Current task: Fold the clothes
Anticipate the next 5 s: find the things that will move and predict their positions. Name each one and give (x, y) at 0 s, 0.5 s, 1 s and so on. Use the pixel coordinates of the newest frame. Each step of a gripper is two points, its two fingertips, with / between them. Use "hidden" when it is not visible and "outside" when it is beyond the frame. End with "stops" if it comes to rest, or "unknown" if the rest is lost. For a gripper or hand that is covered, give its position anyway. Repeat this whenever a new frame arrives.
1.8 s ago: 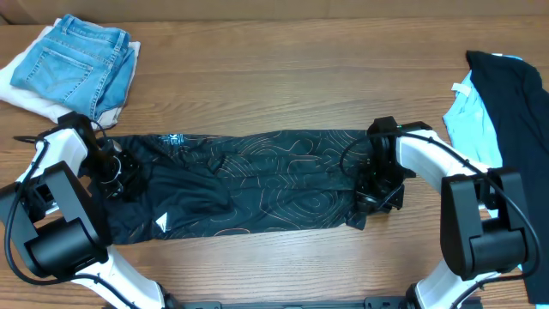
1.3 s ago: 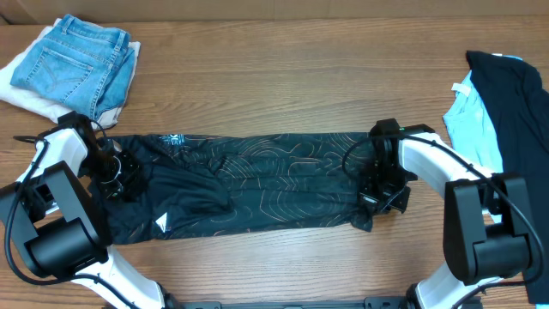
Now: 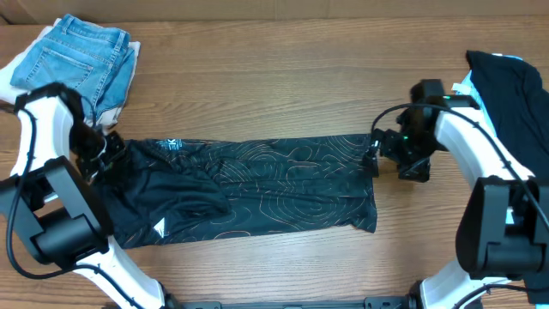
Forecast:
black patterned shirt: (230, 188) (230, 188) (230, 188) (230, 189) (231, 188) (266, 185) (260, 185) (248, 187) stops
robot's left gripper: (125, 182)/(139, 170) (144, 172)/(179, 152) stops
robot's right gripper: (364, 161)/(399, 176) (371, 153)/(399, 168) (361, 173)/(386, 188) (347, 179)/(363, 190) (359, 187)/(359, 187) (402, 173)/(402, 173) (374, 167)/(374, 167) (314, 190)/(321, 190) (316, 193)/(335, 195) (362, 143)/(386, 153) (346, 163)/(359, 168)

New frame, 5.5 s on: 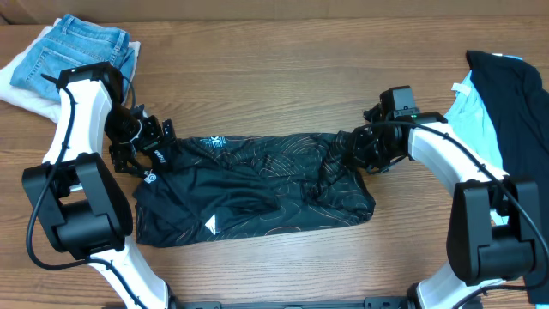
robot's right gripper: (344, 159)/(344, 159) (302, 159)/(310, 162) (312, 149)/(342, 158) (314, 179)/(345, 178) (315, 191)/(342, 188) (322, 196)/(348, 193) (324, 186)/(352, 183) (313, 196)/(340, 192) (309, 199)/(328, 196) (317, 198)/(333, 195) (326, 194)/(326, 194)

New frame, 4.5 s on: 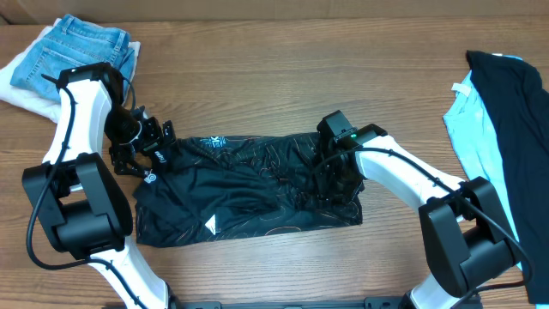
black patterned shirt: (244, 187) (244, 187) (243, 187) (244, 189) (244, 191) (244, 191) (244, 191) (244, 191) (268, 188) (299, 183) (293, 181)
robot's right gripper: (317, 198)/(333, 195) (326, 194)/(326, 194) (322, 211)/(322, 211) (307, 230)/(313, 229) (311, 215)/(325, 213) (328, 173)/(357, 174) (330, 175)/(353, 177) (324, 185)/(328, 186) (338, 182)/(338, 182) (389, 174)/(389, 174) (365, 164)/(365, 164)

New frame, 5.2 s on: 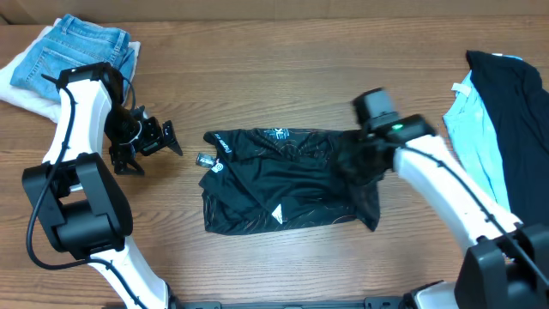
black patterned shirt: (290, 180) (276, 182) (276, 182) (276, 182) (276, 180) (274, 179) (274, 180) (274, 180) (274, 181) stops
robot's right gripper: (339, 168)/(339, 168) (288, 185)/(311, 190) (322, 142)/(351, 152) (309, 152)/(336, 161) (307, 138)/(307, 138) (281, 133)/(304, 143) (316, 161)/(347, 161) (310, 196)/(331, 190) (301, 210)/(301, 209) (294, 236)/(299, 234) (262, 188)/(296, 182)

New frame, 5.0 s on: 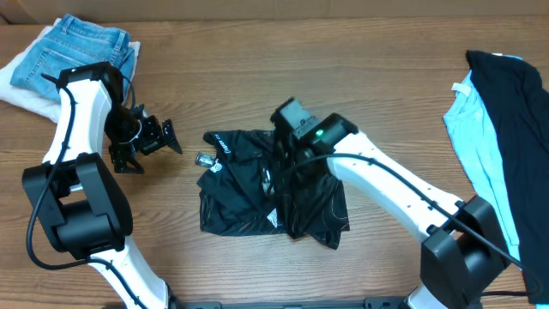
robot's right gripper: (262, 188)/(296, 182) (280, 166)/(281, 166) (274, 144)/(274, 144) (298, 125)/(298, 125) (299, 140)/(299, 140) (270, 158)/(272, 159) (282, 146)/(285, 148) (306, 114)/(308, 117) (304, 156)/(307, 158) (288, 210)/(293, 214) (294, 214)/(297, 216)

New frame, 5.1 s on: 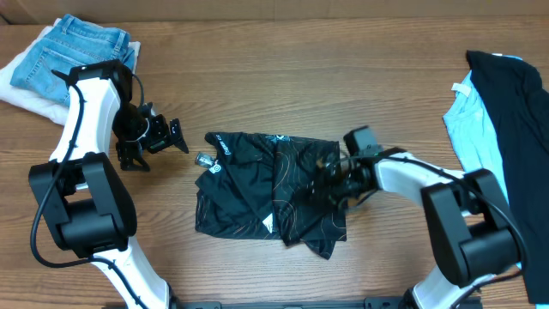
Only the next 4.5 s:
robot's right gripper: (295, 201)/(300, 205) (294, 171)/(302, 175) (289, 163)/(294, 167) (317, 130)/(321, 135) (337, 149)/(342, 152) (308, 216)/(309, 216) (295, 234)/(296, 234) (294, 248)/(295, 248) (331, 167)/(365, 177) (338, 170)/(366, 178)

